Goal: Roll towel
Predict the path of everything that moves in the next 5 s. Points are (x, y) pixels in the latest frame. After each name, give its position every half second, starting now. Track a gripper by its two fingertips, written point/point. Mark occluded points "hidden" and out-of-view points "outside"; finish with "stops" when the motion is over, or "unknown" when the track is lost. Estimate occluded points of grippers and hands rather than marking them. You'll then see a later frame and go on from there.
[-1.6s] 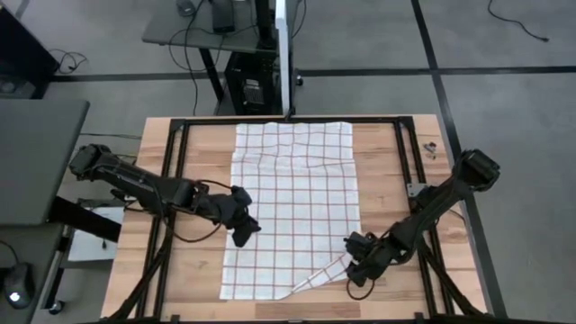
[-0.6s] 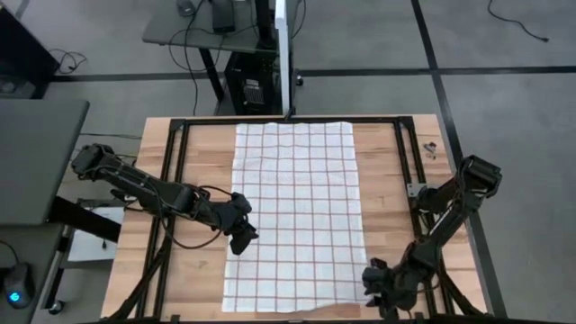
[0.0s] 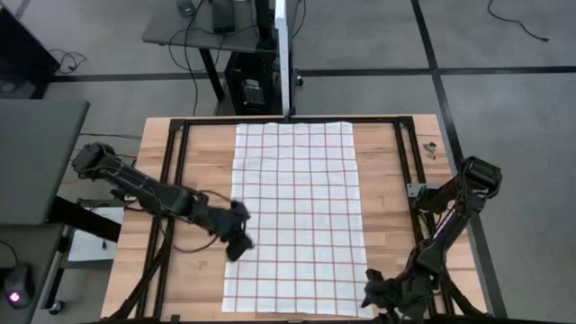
robot's left gripper: (253, 244)/(254, 248) (232, 314)/(231, 322) (236, 313)/(236, 322) (239, 305)/(239, 317) stops
robot's right gripper: outside/(362, 309) outside/(351, 310) outside/(350, 311) (354, 322)/(350, 306) (352, 322)/(349, 305) (355, 312)/(354, 297) (356, 307)/(355, 299) (353, 320)/(352, 312) (361, 322)/(359, 308) (363, 322)/(362, 306) (363, 319)/(362, 304)

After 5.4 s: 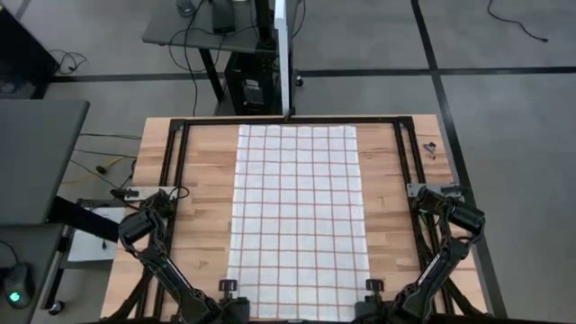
white towel with red checks: (299, 226) (299, 222) (297, 227) (293, 240) (289, 223) (288, 212) (289, 206) (291, 200) (292, 195) stops
robot's left gripper: (237, 309)/(237, 309) (229, 303)/(229, 303) (227, 322)/(227, 322) (221, 321)/(221, 321) (218, 232)/(218, 232) (223, 188)/(223, 188) (228, 169)/(228, 169) (232, 163)/(232, 163) (231, 151)/(231, 151) stops
robot's right gripper: (363, 313)/(363, 307) (370, 310)/(370, 310) (378, 321)/(378, 321) (382, 322)/(382, 322) (360, 236)/(360, 236) (354, 195)/(354, 195) (355, 172)/(355, 172) (354, 164)/(354, 164) (354, 153)/(354, 153) stops

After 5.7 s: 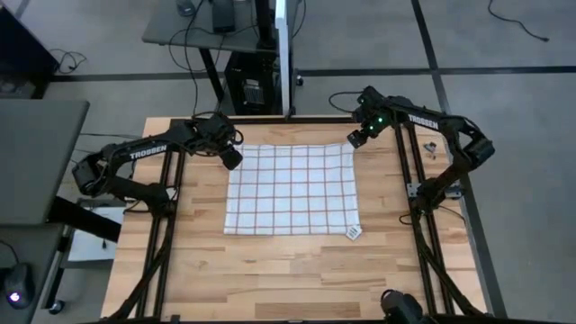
robot's left gripper: (228, 143)/(232, 148) (240, 162)/(243, 167) (240, 188)/(242, 194) (228, 196)/(230, 202) (235, 192)/(237, 198) (230, 197)/(231, 203) (228, 196)/(229, 202) (252, 173)/(253, 179) (241, 172)/(243, 178) (235, 190)/(237, 195) (236, 215)/(239, 220)
robot's right gripper: (353, 143)/(360, 138) (340, 171)/(344, 164) (339, 213)/(341, 205) (349, 216)/(350, 207) (348, 215)/(349, 206) (347, 216)/(347, 207) (347, 214)/(348, 205) (332, 216)/(336, 208) (335, 218)/(341, 212) (336, 208)/(341, 200) (338, 175)/(342, 167)

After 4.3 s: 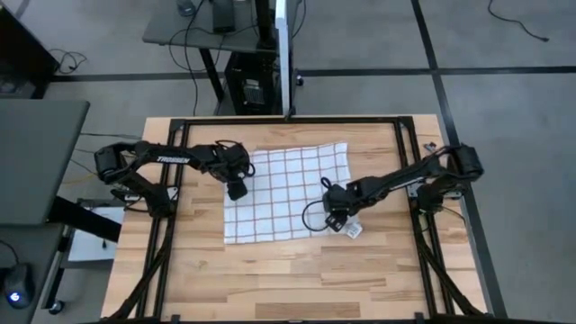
robot's left gripper: (236, 182)/(238, 187) (236, 207)/(239, 211) (239, 200)/(242, 205) (233, 212)/(236, 217) (249, 234)/(253, 238) (248, 207)/(251, 213) (243, 208)/(246, 213) (248, 220)/(251, 225) (265, 202)/(267, 209) (272, 211)/(272, 223) (253, 253)/(254, 266)
robot's right gripper: (336, 215)/(342, 208) (337, 187)/(341, 179) (330, 189)/(335, 182) (331, 202)/(336, 194) (332, 177)/(336, 169) (327, 180)/(330, 172) (327, 204)/(330, 196) (329, 189)/(332, 181) (317, 176)/(318, 167) (336, 202)/(332, 185) (342, 243)/(338, 224)

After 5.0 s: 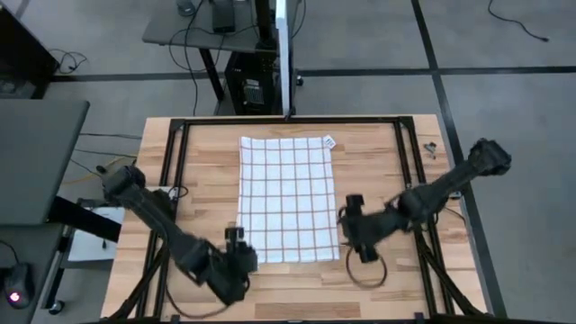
white towel with red checks: (286, 201) (286, 201) (286, 201) (286, 201) (286, 201) (286, 201) (286, 202) (283, 208) (288, 229) (285, 238) (284, 234)
robot's left gripper: (253, 253)/(254, 266) (253, 260)/(254, 270) (253, 259)/(254, 270) (253, 256)/(255, 267) (253, 249)/(254, 259) (254, 252)/(255, 262) (254, 256)/(255, 260) (250, 264)/(250, 264) (247, 296)/(247, 296) (245, 297)/(245, 297) (244, 283)/(244, 283)
robot's right gripper: (342, 243)/(338, 224) (331, 267)/(332, 249) (323, 275)/(322, 257) (322, 265)/(321, 248) (323, 259)/(323, 243) (326, 261)/(325, 245) (326, 254)/(326, 249) (328, 259)/(328, 259) (333, 289)/(333, 289) (334, 301)/(334, 301) (332, 282)/(332, 282)

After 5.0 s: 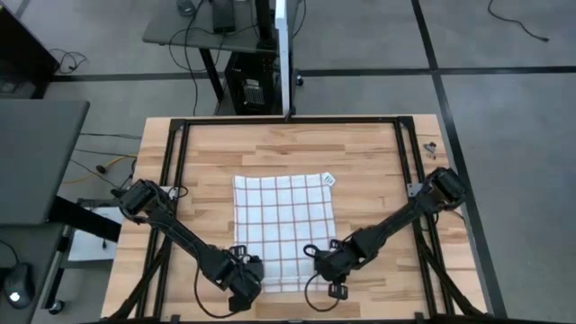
robot's left gripper: (244, 283)/(244, 283) (247, 276)/(247, 276) (243, 268)/(244, 274) (238, 267)/(238, 273) (241, 277)/(242, 287) (245, 292)/(245, 301) (247, 288)/(247, 297) (247, 280)/(248, 292) stops
robot's right gripper: (332, 282)/(332, 282) (334, 277)/(334, 275) (331, 271)/(332, 262) (336, 282)/(336, 271) (335, 296)/(332, 279) (331, 301)/(328, 282) (321, 288)/(320, 271) (319, 288)/(318, 271) (323, 291)/(321, 274) (326, 289)/(324, 273) (328, 281)/(327, 270)

